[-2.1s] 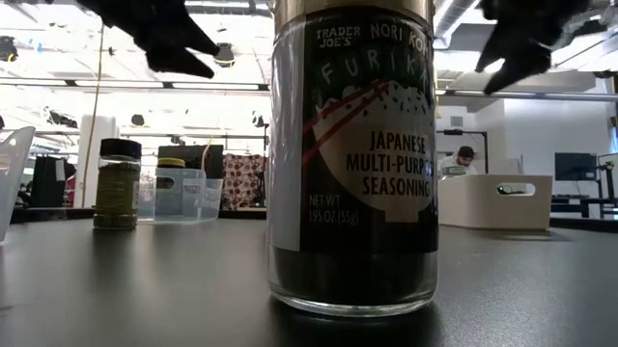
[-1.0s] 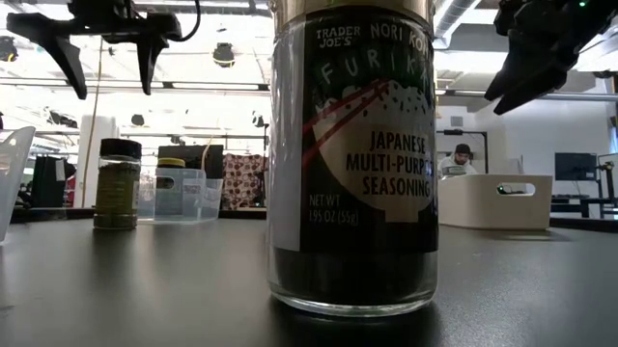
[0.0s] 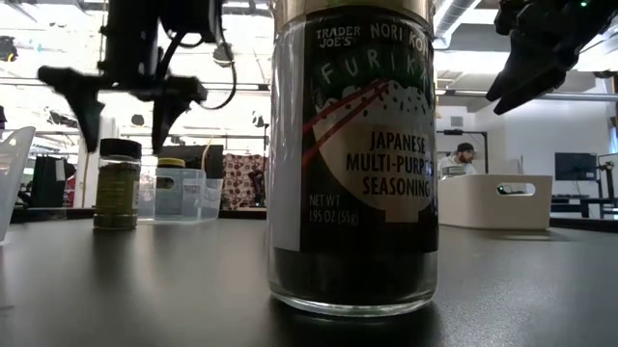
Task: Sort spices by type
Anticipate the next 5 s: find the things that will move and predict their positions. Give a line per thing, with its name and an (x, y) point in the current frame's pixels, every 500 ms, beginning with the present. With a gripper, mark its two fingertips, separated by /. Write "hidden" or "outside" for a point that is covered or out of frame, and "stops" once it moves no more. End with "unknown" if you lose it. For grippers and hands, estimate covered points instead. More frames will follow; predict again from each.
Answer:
green spice jar with black lid: (118, 184) (118, 184) (119, 184) (119, 183) (120, 177) (148, 164) (160, 178) (184, 178) (185, 179) (175, 182) (176, 182)
robot's left gripper: (89, 144)/(145, 151) (95, 161)/(147, 164) (97, 160)/(132, 162) (97, 159)/(115, 156) (114, 161)/(92, 150) (153, 149)/(118, 145) (168, 166)/(131, 161) (200, 158)/(165, 157) (197, 158)/(156, 155) (187, 154)/(145, 148) (187, 154)/(145, 148)
robot's right gripper: (488, 100)/(496, 114) (488, 99)/(496, 113) (487, 98)/(495, 113) (481, 92)/(489, 109) (476, 87)/(486, 106) (463, 75)/(477, 99) (462, 74)/(478, 99) (462, 74)/(478, 99) (460, 79)/(476, 102) (452, 87)/(471, 108) (452, 87)/(471, 108)

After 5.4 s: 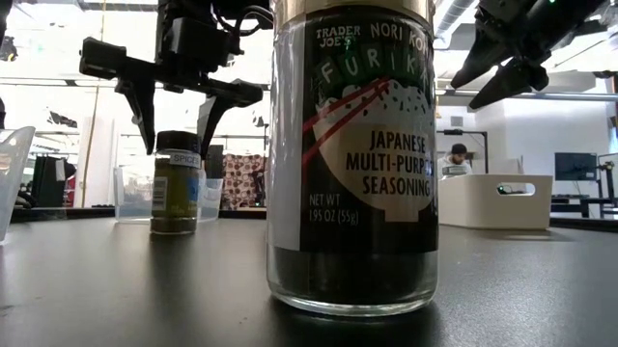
robot's left gripper: (188, 154)/(143, 148) (203, 138)/(153, 128) (180, 79)/(162, 59) (168, 71)/(204, 69) (159, 107)/(212, 108) (157, 136)/(211, 137) (150, 154)/(204, 156) (154, 159)/(194, 160) (158, 159)/(188, 159) (172, 158)/(165, 153) (144, 62)/(117, 41)

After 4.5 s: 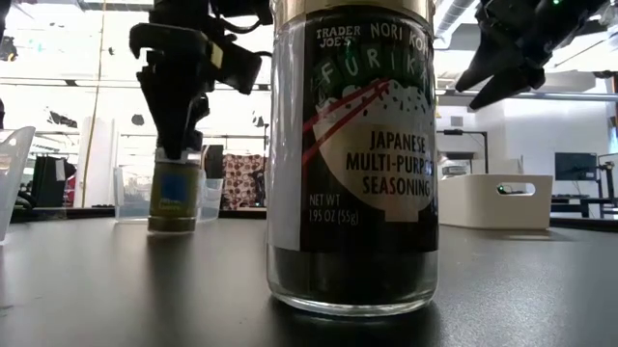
robot's left gripper: (172, 158)/(165, 153) (144, 62)/(117, 41) outside outside outside outside outside outside outside outside outside
robot's right gripper: (457, 90)/(471, 108) (450, 85)/(474, 112) (448, 83)/(476, 113) stops

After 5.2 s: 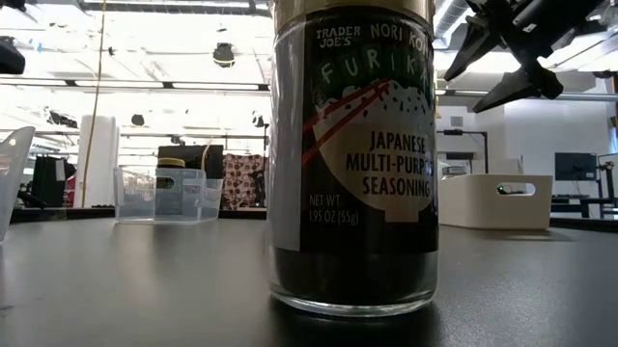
robot's left gripper: outside outside outside outside outside outside outside outside (356, 47)/outside (286, 61)/(267, 23) (217, 34)/outside
robot's right gripper: (445, 80)/(474, 112) (445, 80)/(474, 112) (445, 80)/(474, 112) (445, 80)/(474, 112) (447, 78)/(475, 111) (448, 77)/(475, 110) (448, 78)/(475, 110) (472, 92)/(490, 120) (485, 47)/(494, 82) (505, 41)/(534, 69) outside

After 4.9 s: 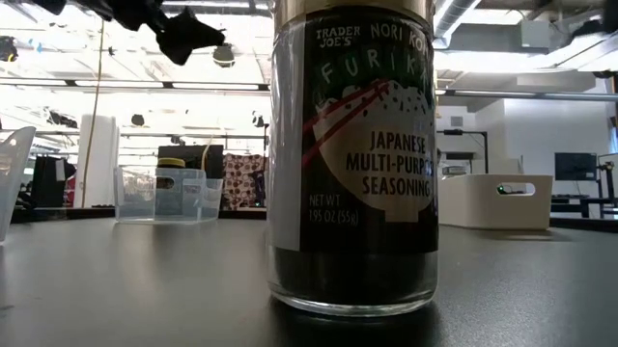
robot's left gripper: (221, 39)/outside (208, 48)/(178, 11) (206, 52)/(176, 16) (207, 54)/(179, 18) (207, 54)/(180, 18) (207, 55)/(180, 18) (206, 56)/(182, 14) (210, 62)/(194, 22) (224, 42)/outside (265, 15)/outside (322, 24)/outside
robot's right gripper: (551, 9)/outside outside outside outside outside outside outside outside outside outside outside

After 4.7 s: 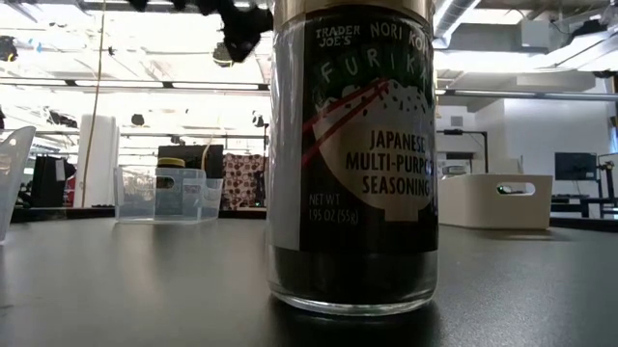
robot's left gripper: (287, 25)/outside (332, 41)/outside (340, 43)/(333, 2) (340, 44)/(334, 2) (343, 50)/(339, 11) (366, 32)/(365, 1) (370, 30)/(372, 1) outside (379, 1)/outside outside outside
robot's right gripper: outside outside outside outside outside outside (504, 10)/(511, 42) (452, 33)/(470, 64) outside/(424, 12) outside outside

